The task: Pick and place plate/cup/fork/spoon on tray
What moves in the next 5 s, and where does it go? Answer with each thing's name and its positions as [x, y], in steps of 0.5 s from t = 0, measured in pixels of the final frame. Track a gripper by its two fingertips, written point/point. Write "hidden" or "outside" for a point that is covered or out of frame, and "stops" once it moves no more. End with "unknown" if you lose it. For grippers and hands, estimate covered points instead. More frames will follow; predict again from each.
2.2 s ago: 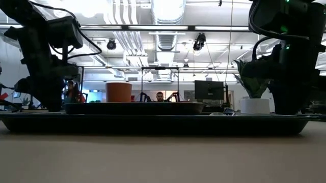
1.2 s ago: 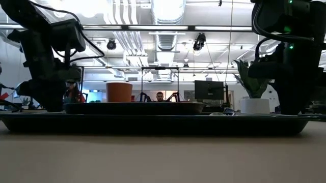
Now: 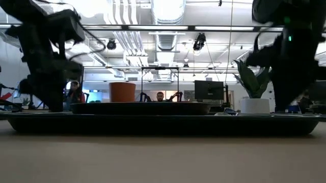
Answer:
robot's left gripper: [61, 113]/[61, 113] [72, 66]/[72, 66] [71, 68]/[71, 68] stops
robot's right gripper: [274, 123]/[274, 123] [232, 47]/[232, 47] [231, 93]/[231, 93] [225, 104]/[225, 104] [234, 122]/[234, 122] [237, 123]/[237, 123] [234, 130]/[234, 130] [231, 128]/[231, 128] [235, 129]/[235, 129] [231, 126]/[231, 126] [230, 133]/[230, 133]

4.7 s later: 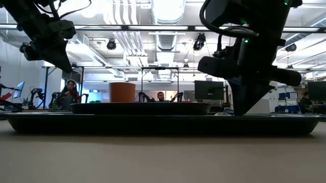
dark round plate: [141, 109] [141, 109] [141, 109] [141, 109] [141, 109] [141, 109] [139, 109] [137, 109] [134, 109] [132, 109] [129, 109]
metal spoon: [223, 114] [223, 114] [223, 114] hidden hidden [222, 114] [222, 114] [225, 114] [232, 115] [238, 115] [239, 115]
metal fork: [232, 114] [232, 114] hidden hidden hidden [232, 114] [232, 114] [234, 114] [238, 114] [241, 114] [241, 114]
robot's right gripper: [232, 128]/[233, 128] [230, 134]/[230, 134] [225, 131]/[225, 131] [218, 132]/[218, 132] [213, 136]/[213, 136] [226, 123]/[226, 123] [210, 125]/[210, 125] [199, 127]/[199, 127] [203, 137]/[204, 137] [212, 134]/[212, 134] [228, 123]/[228, 123]

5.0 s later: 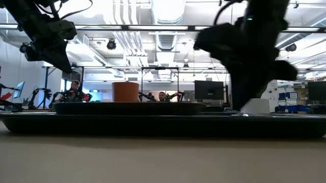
black tray: [166, 126] [166, 126] [166, 126] [159, 125] [153, 125] stops
dark round plate: [129, 109] [129, 109] [129, 109] [124, 109] [121, 109] stops
orange cup: [125, 95] [125, 95] [125, 95] [121, 95] stops
metal spoon: [239, 115] [239, 115] [235, 114] [229, 114] [221, 114] [219, 114] hidden hidden [231, 115] [222, 115] [215, 114]
metal fork: [241, 114] hidden hidden hidden hidden [228, 114] [230, 114] hidden hidden hidden [228, 114]
robot's right gripper: [228, 123]/[228, 123] [234, 129]/[234, 129] [238, 141]/[238, 141] [230, 140]/[230, 140] [219, 134]/[219, 134] [205, 129]/[205, 129] [211, 133]/[211, 133] [209, 125]/[209, 125] [232, 136]/[232, 136] [223, 131]/[223, 131] [216, 127]/[217, 127]

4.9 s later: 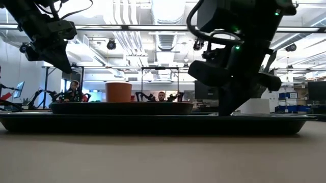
metal spoon: [216, 114] [212, 114] [209, 114] stops
robot's right gripper: [218, 128]/[218, 128] [214, 126]/[214, 126] [212, 125]/[212, 125] [209, 120]/[209, 120] [231, 96]/[231, 96] [234, 122]/[234, 122] [233, 125]/[233, 125] [234, 128]/[234, 128] [229, 132]/[229, 132] [226, 129]/[226, 129] [215, 124]/[215, 124]

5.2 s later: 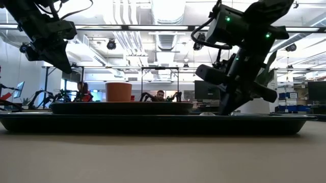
metal fork: [227, 114] [227, 114] [227, 114] [227, 114] [224, 114] [220, 114] [221, 114] [224, 114] stops
robot's left gripper: [70, 71]/[70, 71] [70, 71]/[70, 71] [70, 71]/[70, 71] [70, 71]/[70, 71] [70, 71]/[70, 71] [69, 73]/[69, 73] [67, 75]/[67, 75] [67, 75]/[67, 75] [72, 59]/[72, 59] [77, 27]/[77, 27] [66, 25]/[66, 25]
robot's right gripper: [216, 125]/[216, 125] [232, 132]/[232, 132] [220, 123]/[220, 123] [232, 123]/[232, 123] [223, 134]/[223, 134] [221, 134]/[221, 134] [228, 135]/[228, 135] [228, 127]/[228, 127] [210, 98]/[210, 98] [174, 35]/[174, 35] outside

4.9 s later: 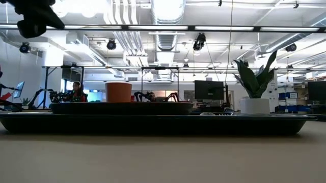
robot's left gripper: [65, 29]/[65, 29] outside outside outside [56, 2]/[56, 2] [66, 21]/[66, 21] [67, 29]/[67, 29] [67, 29]/[67, 29] [67, 30]/[67, 30] [59, 29]/[59, 29] [65, 35]/[65, 35]
robot's right gripper: outside outside outside outside outside [287, 19]/[287, 19] [285, 47]/[285, 47] [261, 62]/[261, 62] [263, 64]/[263, 64] [271, 65]/[271, 65] [269, 69]/[269, 69]

